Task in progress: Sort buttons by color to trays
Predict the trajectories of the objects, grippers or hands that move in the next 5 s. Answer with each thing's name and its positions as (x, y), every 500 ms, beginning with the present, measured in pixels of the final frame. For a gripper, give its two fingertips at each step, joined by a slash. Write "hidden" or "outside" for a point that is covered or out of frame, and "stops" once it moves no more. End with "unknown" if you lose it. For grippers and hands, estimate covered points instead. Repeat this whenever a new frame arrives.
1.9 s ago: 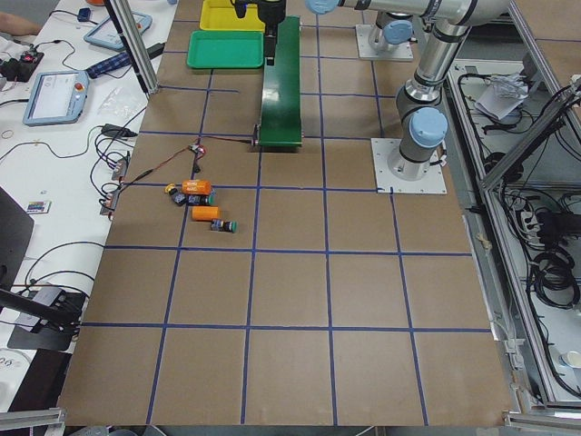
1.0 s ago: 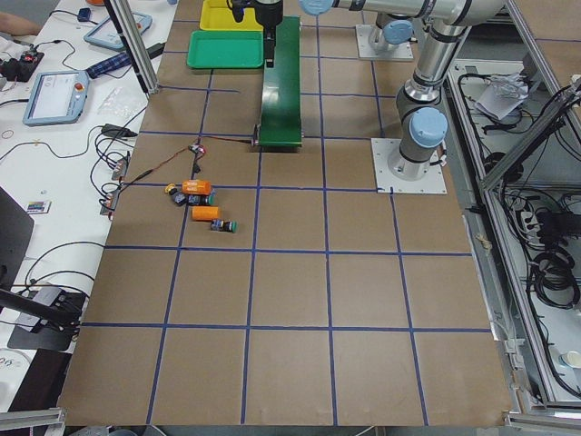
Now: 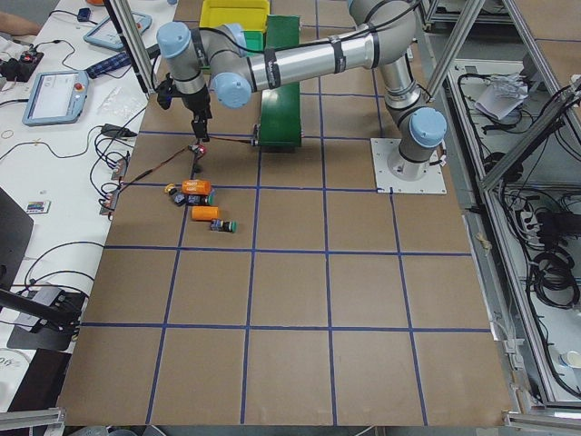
orange cylinder with white print: (196, 187) (196, 187) (196, 186) (201, 174) (205, 162) (212, 148) (241, 108) (263, 98) (278, 103) (281, 111) (279, 117)
robot's left gripper: (209, 139)/(211, 118) (193, 184)/(198, 162) (198, 194)/(203, 172) (201, 199)/(206, 177) (203, 193)/(205, 182) (216, 160)/(220, 148) (249, 112)/(257, 100) (265, 103)/(275, 93) (271, 112)/(284, 107) (276, 116)/(288, 113) (273, 120)/(286, 117)

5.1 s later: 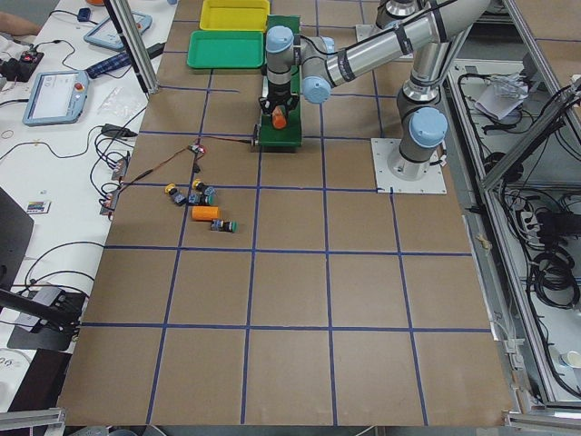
orange cylinder with white print: (279, 118) (277, 116) (277, 114) hidden hidden (278, 102) (278, 99) (278, 95) (279, 92) (279, 88) (279, 85)
plain orange cylinder: (205, 213) (205, 213) (205, 213) (205, 213) (205, 213) (205, 213) (206, 211) (207, 209) (215, 198) (235, 169) (256, 141)
robot's left gripper: (273, 120)/(285, 118) (264, 119)/(286, 115) (256, 123)/(278, 116) (225, 150)/(246, 138) (206, 199)/(223, 181) (206, 218)/(215, 197) (208, 222)/(215, 200) (211, 219)/(218, 200) (214, 211)/(218, 199) (228, 171)/(237, 160) (259, 144)/(271, 136)
robot's right gripper: outside outside outside outside outside outside outside outside (277, 2)/outside (280, 3)/outside (287, 8)/(270, 2)

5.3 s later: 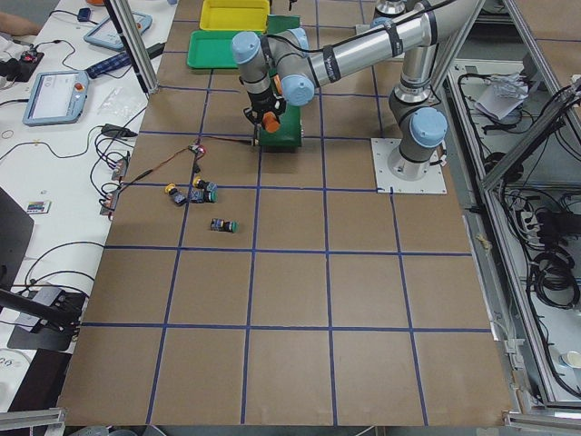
orange cylinder with white print: (280, 83) hidden hidden hidden hidden hidden (282, 65) (282, 62) (282, 59) (282, 56) hidden
plain orange cylinder: (270, 121) (278, 110) (283, 110) (287, 111) (286, 107) (286, 103) (285, 99) (285, 96) (285, 92) (285, 89) hidden
green push button: (223, 225) (223, 225) (223, 225) (223, 225) (223, 225) (223, 225) (223, 225) (223, 225) (223, 225) (223, 225) (233, 199)
robot's left gripper: (266, 124)/(279, 119) (272, 114)/(285, 112) (276, 115)/(291, 114) (270, 112)/(294, 111) (253, 137)/(275, 129) (239, 186)/(251, 166) (220, 214)/(225, 191) (209, 234)/(214, 211) (216, 240)/(220, 217) (220, 236)/(223, 219) (224, 221)/(226, 213)
robot's right gripper: (291, 13)/(273, 9) (292, 17)/(274, 16) (292, 21)/(273, 21) stops

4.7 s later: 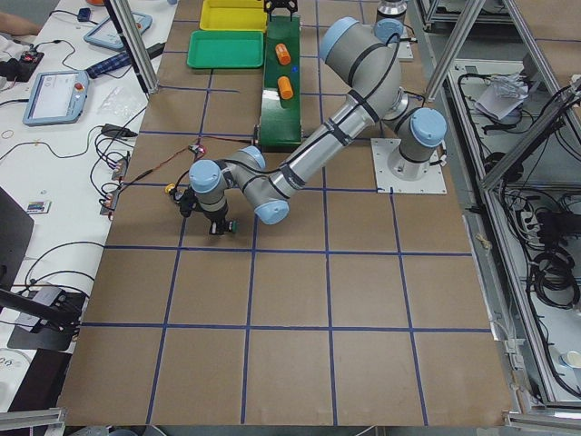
orange cylinder with white print: (282, 54) hidden hidden hidden hidden hidden hidden hidden (283, 31) stops
plain orange cylinder: (285, 87) hidden hidden hidden hidden hidden hidden hidden (285, 61) stops
green push button: (223, 225) (237, 188) (251, 150) (264, 121) (273, 118) (283, 115) (285, 112) hidden hidden hidden hidden
robot's left gripper: (221, 233)/(223, 221) (227, 210)/(229, 202) (238, 150)/(243, 143) (264, 122)/(270, 116) (272, 111)/(280, 108) (280, 114)/(289, 111) (256, 114)/(278, 108) (217, 144)/(238, 132) (210, 177)/(223, 158) (197, 169)/(214, 154) (192, 185)/(208, 169)

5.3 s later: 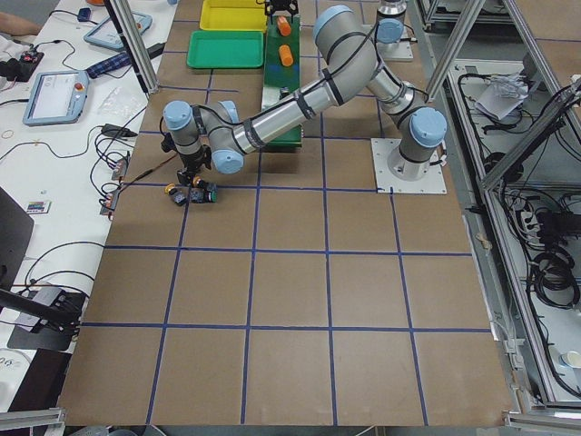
plain orange cylinder: (286, 55) (286, 51) (286, 49) (286, 46) (286, 45) hidden hidden hidden hidden (286, 28) (287, 26)
green push button: (285, 95) (285, 91) hidden hidden hidden hidden hidden hidden hidden (286, 65) (286, 64)
yellow push button: (205, 184) (205, 184) (219, 165) (234, 144) (251, 128) (270, 120) (278, 115) (278, 113) (278, 108) (278, 104) (278, 100)
robot's left gripper: (195, 186)/(210, 169) (199, 189)/(213, 172) (203, 183)/(209, 177) (212, 158)/(218, 152) (256, 120)/(263, 115) (271, 117)/(279, 114) (267, 113)/(284, 107) (231, 133)/(251, 121) (213, 167)/(227, 149) (215, 185)/(220, 164) (202, 200)/(204, 178)

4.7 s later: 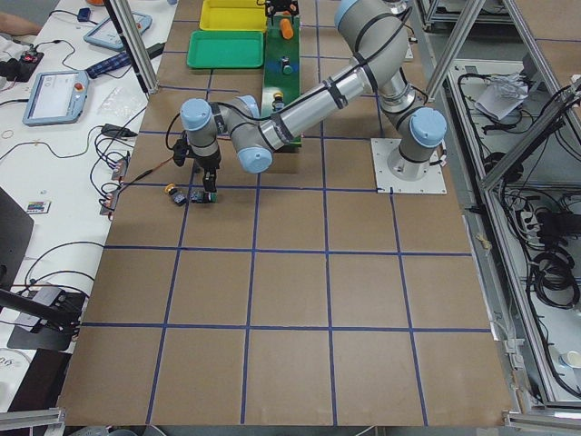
green push button: (286, 65) (286, 63) (286, 60) (287, 57) (287, 54) hidden hidden hidden hidden hidden hidden
yellow push button: (278, 103) (279, 99) (279, 96) (279, 92) (279, 88) hidden hidden hidden hidden hidden hidden
green push button: (203, 196) (203, 196) (203, 196) (205, 189) (213, 163) (229, 145) (249, 132) (270, 119) (278, 113) stops
robot's left gripper: (215, 190)/(217, 169) (199, 203)/(201, 181) (200, 206)/(202, 184) (201, 201)/(203, 190) (207, 181)/(208, 171) (232, 132)/(228, 124) (270, 118)/(264, 111) (282, 118)/(277, 112) (283, 116)/(276, 112) (284, 115)/(273, 110) (274, 117)/(256, 107)

